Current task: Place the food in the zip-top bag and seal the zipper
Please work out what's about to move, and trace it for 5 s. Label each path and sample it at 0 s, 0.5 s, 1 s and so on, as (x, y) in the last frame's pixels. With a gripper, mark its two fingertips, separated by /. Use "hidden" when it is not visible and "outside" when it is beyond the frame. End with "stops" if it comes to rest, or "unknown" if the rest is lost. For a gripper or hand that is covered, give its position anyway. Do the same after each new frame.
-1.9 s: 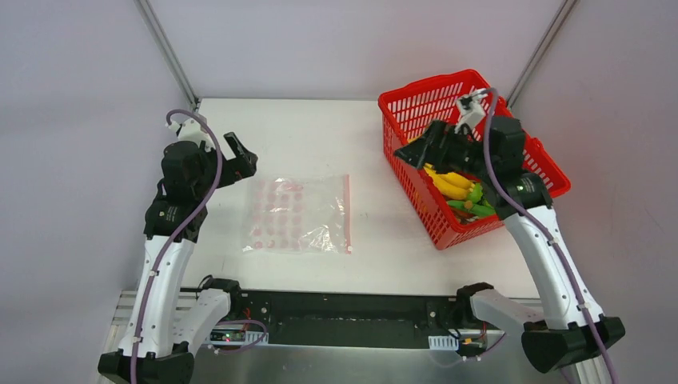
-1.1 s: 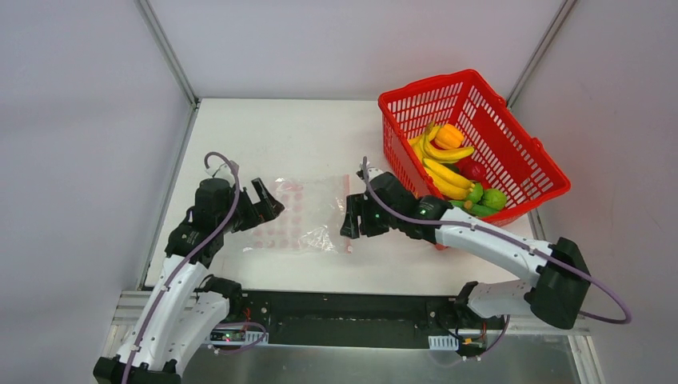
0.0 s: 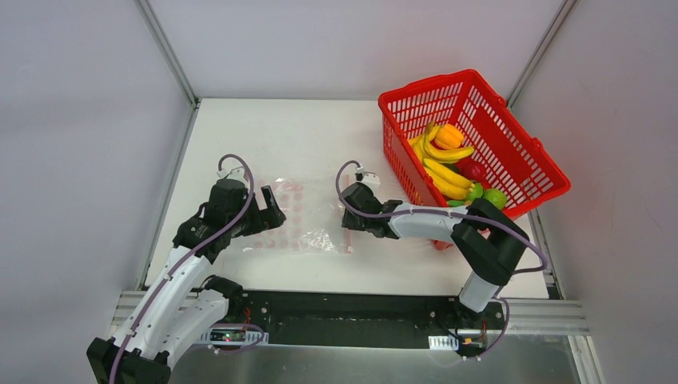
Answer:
clear zip-top bag with pink zipper: (299, 214) (301, 219) (301, 221) (301, 222) (302, 225) (296, 243) (294, 243) (294, 242) (294, 242) (292, 236) (292, 234)
robot's left gripper: (257, 223)/(285, 216) (258, 223)/(285, 216) (261, 222)/(288, 215) (264, 222)/(290, 215) (269, 222)/(295, 217) (298, 209)/(323, 205) (325, 204)/(345, 203) (329, 208)/(336, 208) (333, 209)/(333, 209) stops
robot's right gripper: (343, 220)/(349, 221) (346, 222)/(346, 222) (346, 224)/(348, 224) (346, 225)/(346, 225) (348, 221)/(348, 221) (344, 239)/(344, 239) (340, 236)/(340, 236) (342, 234)/(342, 234) (340, 235)/(341, 235) (346, 218)/(350, 216) (337, 225)/(342, 224)

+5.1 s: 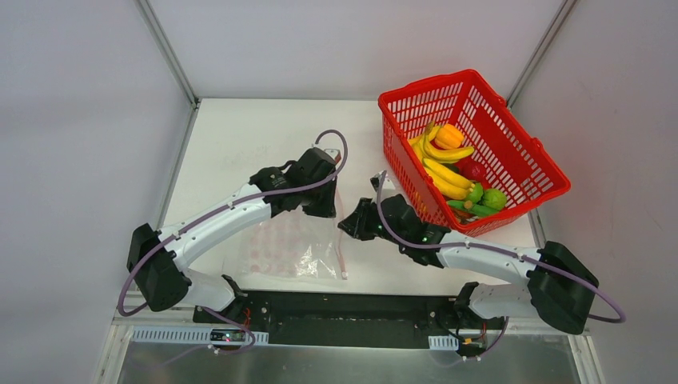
clear zip-top bag with pink zipper: (292, 234) (296, 227) (302, 218) (308, 213) (309, 207) (309, 206) (306, 207) (303, 210) (298, 219) stops
robot's left gripper: (337, 213)/(337, 213) (325, 208)/(333, 210) (330, 212)/(345, 217) (325, 209)/(338, 213) (336, 213)/(336, 213) (299, 193)/(299, 193) (307, 198)/(307, 198) (313, 204)/(313, 204) (316, 205)/(318, 205) (304, 202)/(304, 202) (309, 211)/(317, 213)
robot's right gripper: (339, 224)/(342, 224) (341, 218)/(341, 218) (346, 207)/(346, 207) (348, 203)/(348, 203) (352, 200)/(352, 200) (354, 217)/(354, 217) (351, 213)/(353, 213) (346, 201)/(346, 201) (337, 208)/(337, 208) (351, 208)/(351, 208) (352, 209)/(352, 209)

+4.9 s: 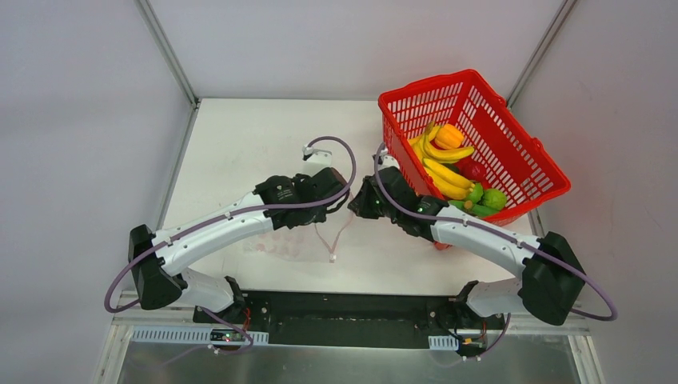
clear zip-top bag with pink zipper: (298, 220) (302, 215) (299, 210) (294, 208) (292, 209) (292, 208) (289, 208) (287, 209) (282, 210) stops
red plastic basket: (467, 157) (467, 157) (467, 157) (467, 157) (467, 157) (467, 157) (444, 163) (431, 166) (427, 167) (435, 163) (458, 158)
small yellow banana bunch: (448, 179) (448, 179) (448, 179) (448, 179) (448, 179) (448, 179) (424, 186) (413, 190) (409, 191) (414, 185) (431, 177)
curved yellow banana bunch: (445, 147) (445, 147) (445, 147) (445, 147) (445, 147) (445, 147) (418, 153) (406, 158) (402, 159) (409, 154) (438, 149)
robot's left gripper: (308, 206)/(317, 208) (315, 217)/(317, 217) (304, 208)/(304, 208) (305, 204)/(305, 204) (306, 203)/(306, 203) (308, 205)/(308, 205) (305, 204)/(305, 204) (302, 207)/(302, 207) (300, 206)/(300, 206) (293, 206)/(293, 206) (295, 208)/(295, 208)
robot's right gripper: (350, 206)/(350, 206) (350, 204)/(350, 204) (350, 211)/(351, 211) (335, 199)/(349, 197) (409, 126)/(432, 129) (443, 138)/(463, 151) (387, 155)/(409, 162) (370, 143)/(393, 150) (353, 133)/(377, 133) (338, 134)/(367, 131) (383, 104)/(409, 113)

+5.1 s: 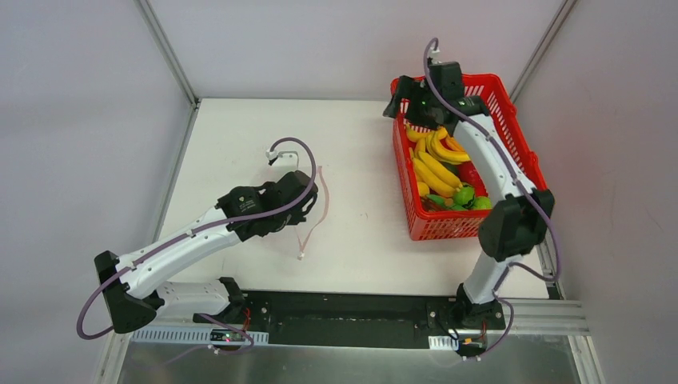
clear zip-top bag with pink zipper: (281, 211) (283, 213) (286, 213) (286, 213) (286, 213) (288, 212) (292, 212) (298, 215) (299, 218) (301, 222) (305, 222)
small yellow banana bunch: (436, 175) (436, 175) (436, 177) (436, 171) (448, 153) (431, 147) (381, 172) (340, 213) (340, 210) (340, 208) (316, 217)
robot's left gripper: (296, 208)/(296, 208) (299, 210)/(299, 210) (302, 210)/(302, 210) (302, 210)/(302, 210) (302, 210)/(302, 210) (304, 209)/(304, 209) (310, 206)/(310, 206) (314, 208)/(314, 208) (321, 210)/(321, 210) (327, 213)/(327, 213) (329, 212)/(329, 212)
robot's right gripper: (387, 112)/(413, 120) (440, 138)/(463, 146) (426, 168)/(444, 168) (429, 173)/(436, 173) (438, 154)/(446, 155) (442, 132)/(449, 135) (374, 174)/(378, 175) (338, 212)/(345, 212) (336, 209)/(344, 210) (339, 202)/(348, 203) (335, 194)/(347, 196)

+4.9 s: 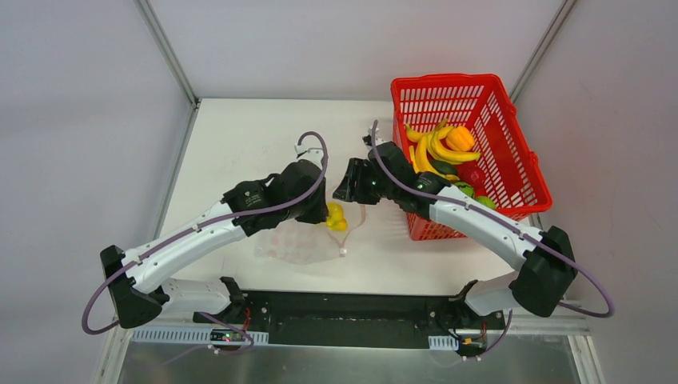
small yellow banana bunch: (324, 214) (283, 227) (283, 228) (283, 228) (283, 228) (277, 225) (274, 225) (274, 225) (276, 226) (284, 227) (297, 231)
curved yellow banana bunch: (450, 147) (450, 147) (450, 147) (450, 147) (450, 147) (445, 147) (448, 135) (440, 135) (419, 151) (389, 178) (369, 205)
robot's left gripper: (329, 212)/(329, 212) (320, 208)/(320, 208) (317, 205)/(317, 205) (318, 207)/(318, 207) (317, 205)/(317, 205) (314, 205)/(314, 205) (313, 207)/(313, 207) (313, 208)/(313, 208) (318, 210)/(318, 210) (325, 210)/(325, 210) (338, 213)/(338, 213)
robot's right gripper: (335, 195)/(346, 196) (343, 197)/(353, 196) (395, 146)/(427, 145) (442, 124)/(467, 134) (433, 111)/(449, 123) (431, 124)/(439, 128) (437, 115)/(440, 117) (435, 116)/(437, 118) (410, 135)/(411, 135) (381, 181)/(381, 179) (368, 228)/(366, 224)

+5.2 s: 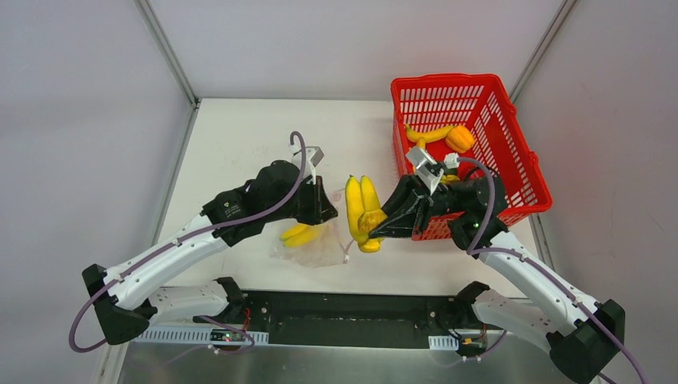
clear zip-top bag with pink zipper: (315, 226) (317, 227) (319, 226) (320, 224) (322, 223) (324, 220) stops
curved yellow banana bunch: (364, 213) (360, 217) (349, 220) (336, 227) (323, 234) (322, 231) (325, 237) stops
robot's left gripper: (338, 212)/(338, 212) (336, 211)/(336, 211) (338, 212)/(338, 212) (338, 212)/(338, 212) (322, 204)/(322, 204) (321, 201)/(321, 201) (323, 207)/(323, 207) (324, 208)/(324, 208) (327, 209)/(327, 209) (331, 208)/(331, 208) (331, 206)/(331, 206)
robot's right gripper: (368, 233)/(366, 229) (360, 232)/(358, 229) (348, 211)/(347, 208) (347, 222)/(346, 217) (353, 227)/(349, 208) (379, 171)/(394, 158) (429, 142)/(451, 149) (435, 157)/(458, 164) (431, 168)/(454, 171) (419, 164)/(439, 165) (420, 162)/(426, 162)

